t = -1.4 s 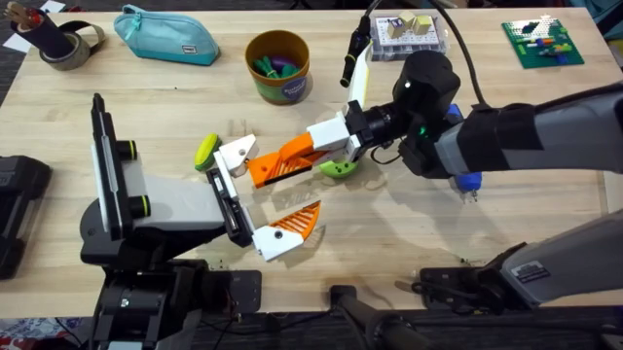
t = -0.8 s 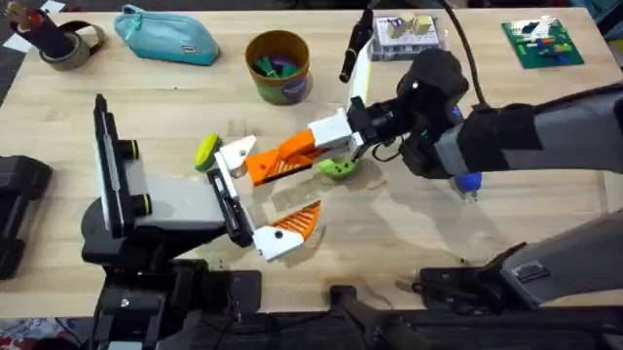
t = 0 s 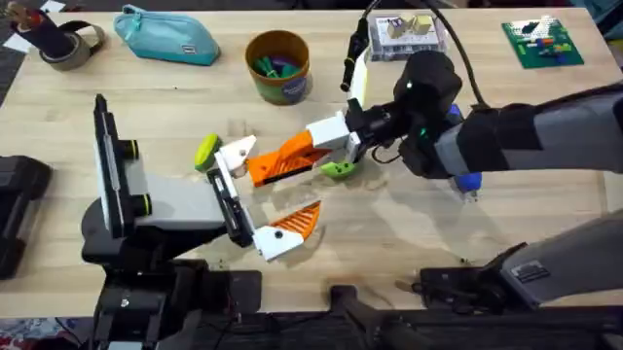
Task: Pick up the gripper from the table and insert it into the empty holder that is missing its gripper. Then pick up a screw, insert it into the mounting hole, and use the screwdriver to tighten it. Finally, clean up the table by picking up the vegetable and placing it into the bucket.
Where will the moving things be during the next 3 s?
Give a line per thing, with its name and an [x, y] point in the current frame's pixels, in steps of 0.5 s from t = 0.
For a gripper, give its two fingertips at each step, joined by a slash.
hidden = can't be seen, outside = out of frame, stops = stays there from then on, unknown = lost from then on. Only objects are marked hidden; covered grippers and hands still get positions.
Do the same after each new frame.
orange gripper finger: [274, 167] [274, 161] [266, 157] [261, 153] stops
robot's right gripper: [285, 157]/[285, 157] [283, 152]/[283, 152] [272, 148]/[272, 148] [263, 143]/[263, 143] stops

